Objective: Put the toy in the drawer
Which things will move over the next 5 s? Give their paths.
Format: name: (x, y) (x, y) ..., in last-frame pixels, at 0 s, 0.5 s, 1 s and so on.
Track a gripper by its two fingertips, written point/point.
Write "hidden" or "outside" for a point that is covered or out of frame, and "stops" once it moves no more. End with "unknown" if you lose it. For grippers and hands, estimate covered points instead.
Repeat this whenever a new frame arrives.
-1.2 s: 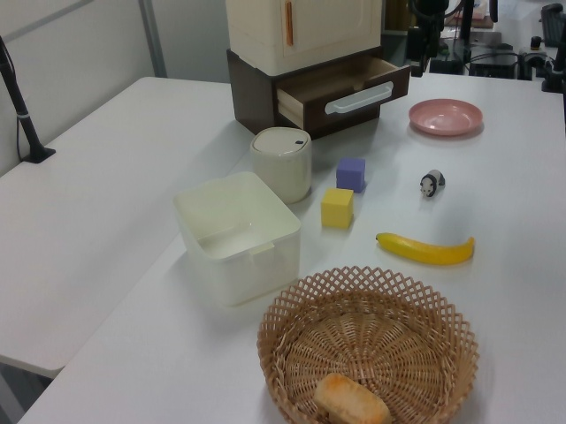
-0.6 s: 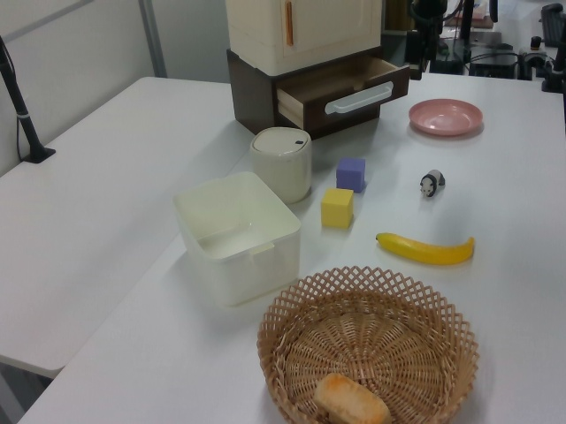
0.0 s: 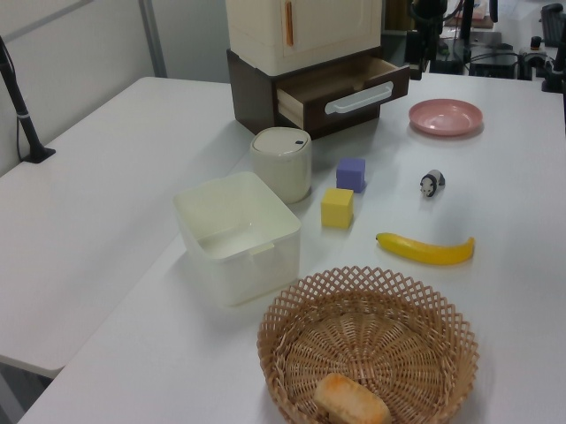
black and white panda toy: (432, 183) (432, 183) (432, 183) (432, 183) (432, 183) (432, 183) (432, 183) (432, 183) (431, 182) (426, 175) (405, 141)
gripper: (430, 61)/(416, 79) (430, 61)/(416, 80) (426, 61)/(420, 80) (420, 63)/(435, 79) (429, 77)/(450, 91) (435, 95)/(463, 110) (426, 131)/(459, 145) (420, 160)/(453, 172) (417, 175)/(444, 185) (421, 178)/(435, 183) (399, 140)/(412, 146)

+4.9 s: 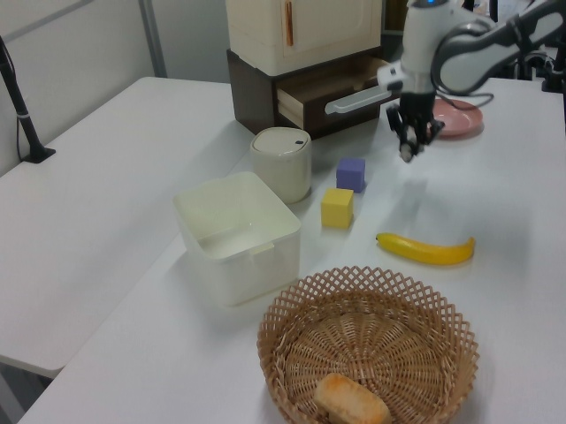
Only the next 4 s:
black and white panda toy: (409, 148) (383, 104) (355, 70) (342, 63) (305, 93) (302, 95) stops
gripper: (404, 150)/(418, 155) (378, 103)/(390, 111) (351, 66)/(362, 77) (338, 58)/(346, 70) (334, 45)/(348, 68) (329, 38)/(339, 63) (347, 51)/(349, 72) (380, 75)/(374, 94) (407, 73)/(399, 90)

